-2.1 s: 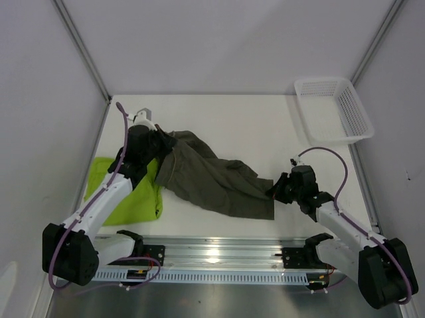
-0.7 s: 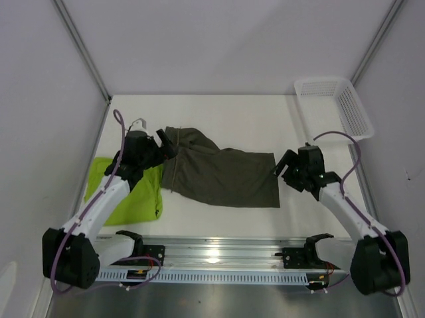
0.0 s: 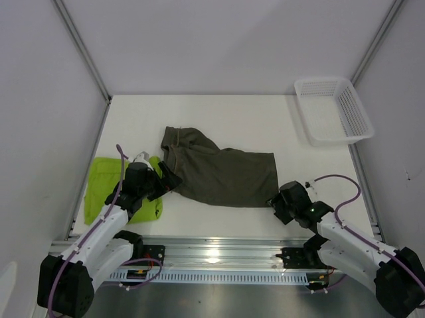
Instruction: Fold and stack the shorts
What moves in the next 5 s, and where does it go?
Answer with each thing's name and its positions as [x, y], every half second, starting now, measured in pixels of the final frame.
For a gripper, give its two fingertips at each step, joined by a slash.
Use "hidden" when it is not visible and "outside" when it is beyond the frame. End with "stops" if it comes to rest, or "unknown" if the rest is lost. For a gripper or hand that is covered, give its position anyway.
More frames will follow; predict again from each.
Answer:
olive green shorts: [218, 172] [218, 172] [222, 172] [227, 174] [229, 175] [230, 174] [231, 170] [231, 170] [231, 170] [232, 169] [235, 168]
robot's left gripper: [165, 190]/[181, 180] [166, 190]/[182, 180] [167, 192]/[182, 182] [182, 197]/[195, 189] [181, 199]/[191, 193] [186, 191]/[186, 191] [173, 191]/[192, 185] [177, 205]/[191, 195] [182, 200]/[191, 186] [192, 191]/[197, 181] [194, 186]/[195, 185]
robot's right gripper: [268, 201]/[275, 212] [270, 194]/[273, 201] [282, 197]/[282, 197] [293, 196]/[293, 196] [292, 196]/[292, 196] [295, 196]/[295, 196] [296, 188]/[296, 188] stops

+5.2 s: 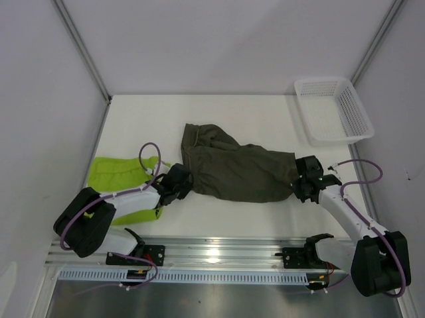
olive green shorts: [236, 168] [229, 166] [214, 163] [205, 169] [208, 171] [210, 123] [215, 109] [220, 114] [225, 135] [222, 150] [213, 152]
robot's left gripper: [190, 187]/[191, 186] [175, 175]/[176, 174] [142, 132]/[143, 131] [124, 138]/[125, 137] [147, 129]/[148, 129] [165, 65]/[166, 64] [164, 36]/[164, 35] [183, 116]/[183, 116] [186, 144]/[186, 143] [151, 125]/[152, 125] [151, 90]/[152, 90]
robot's right gripper: [295, 190]/[295, 190] [297, 182]/[297, 182] [313, 144]/[313, 144] [320, 150]/[320, 150] [301, 148]/[301, 148] [285, 79]/[285, 79] [296, 37]/[296, 37] [281, 106]/[281, 106] [277, 134]/[277, 134] [314, 112]/[314, 112] [311, 90]/[311, 90]

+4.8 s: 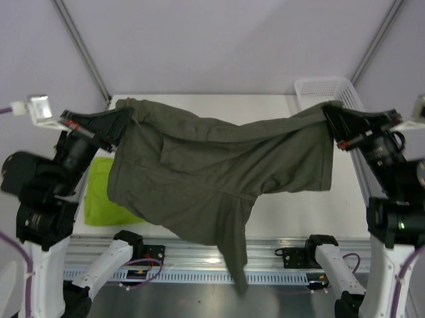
olive green shorts: [214, 171] [216, 109] [227, 73] [220, 145] [225, 150] [232, 160] [237, 163] stops
robot's left gripper: [133, 104]/[133, 104] [160, 56]/[161, 56] [180, 88]/[181, 88] [201, 176]/[201, 176] [198, 184]/[198, 183] [200, 204]/[201, 204] [191, 213]/[204, 214] [185, 186]/[205, 185] [178, 161]/[192, 155] [184, 153]/[191, 149] [182, 152]/[188, 148]
robot's right gripper: [327, 102]/[327, 102] [284, 42]/[284, 42] [277, 82]/[277, 82] [265, 151]/[265, 151] [289, 163]/[289, 163] [302, 175]/[302, 175] [308, 176]/[311, 179] [294, 144]/[306, 152] [257, 117]/[263, 120] [244, 118]/[251, 120] [255, 122]/[255, 122]

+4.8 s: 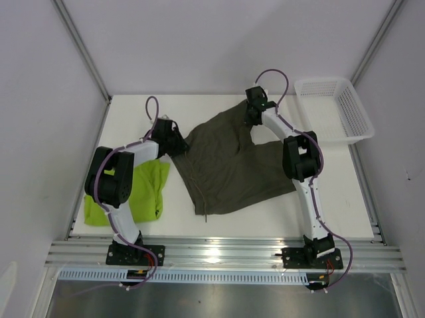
robot's left gripper: [182, 152]/[189, 148] [182, 149]/[188, 145] [182, 147]/[188, 143] [182, 147]/[187, 143] [182, 147]/[187, 144] [182, 147]/[187, 144] [182, 147]/[186, 144] [183, 145]/[187, 142] [182, 143]/[187, 141] [173, 149]/[190, 141] [182, 169]/[201, 163]
robot's right gripper: [250, 123]/[250, 123] [271, 127]/[271, 127] [280, 126]/[286, 129] [271, 112]/[277, 115] [268, 119]/[274, 121] [272, 121]/[276, 122] [276, 124]/[276, 124] [288, 129]/[288, 129] [291, 132]/[297, 134] [292, 146]/[300, 150] [299, 176]/[304, 180]

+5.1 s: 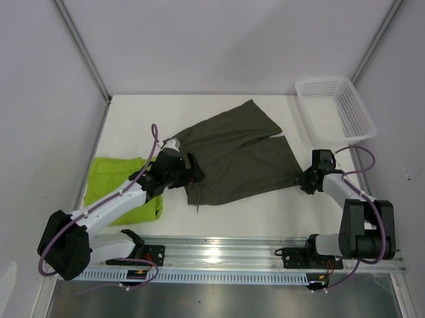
robot's left gripper: [184, 180]/[203, 174] [181, 198]/[198, 190] [191, 205]/[208, 199] [209, 193]/[222, 190] [230, 191]/[233, 188] [222, 185]/[228, 187] [210, 191]/[227, 194] [191, 198]/[211, 201] [182, 207]/[202, 204] [182, 208]/[201, 201] [184, 212]/[202, 201]
robot's right gripper: [298, 182]/[301, 187] [298, 178]/[301, 182] [298, 176]/[302, 181] [297, 174]/[306, 184] [300, 172]/[309, 182] [300, 171]/[310, 181] [299, 178]/[309, 188] [298, 183]/[308, 193] [297, 181]/[305, 190] [297, 172]/[302, 181] [301, 179]/[301, 179]

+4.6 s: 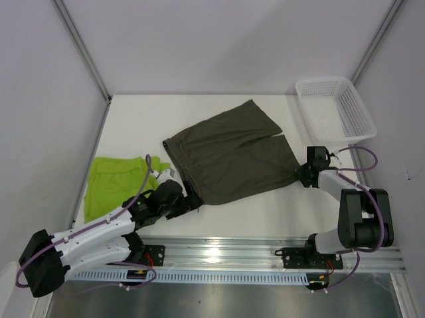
olive green shorts: [232, 155] [233, 156] [234, 157] [236, 158] [238, 164] [239, 168] [239, 161] [237, 157] [233, 155] [232, 153] [231, 151]
robot's left gripper: [183, 209]/[202, 201] [186, 209]/[202, 198] [192, 205]/[203, 193] [194, 202]/[197, 198] [194, 206]/[194, 206] [193, 209]/[193, 209] [184, 185]/[184, 185] [177, 177]/[177, 177] [172, 164]/[172, 164] [172, 153]/[172, 153] [170, 150]/[171, 147]
robot's right gripper: [298, 173]/[302, 179] [301, 182]/[301, 182] [303, 184]/[303, 184] [305, 185]/[305, 185] [307, 190]/[307, 190] [318, 185]/[318, 185] [315, 166]/[315, 166] [301, 145]/[301, 145] [289, 132]/[289, 132] [283, 125]/[283, 125] [276, 121]/[276, 121]

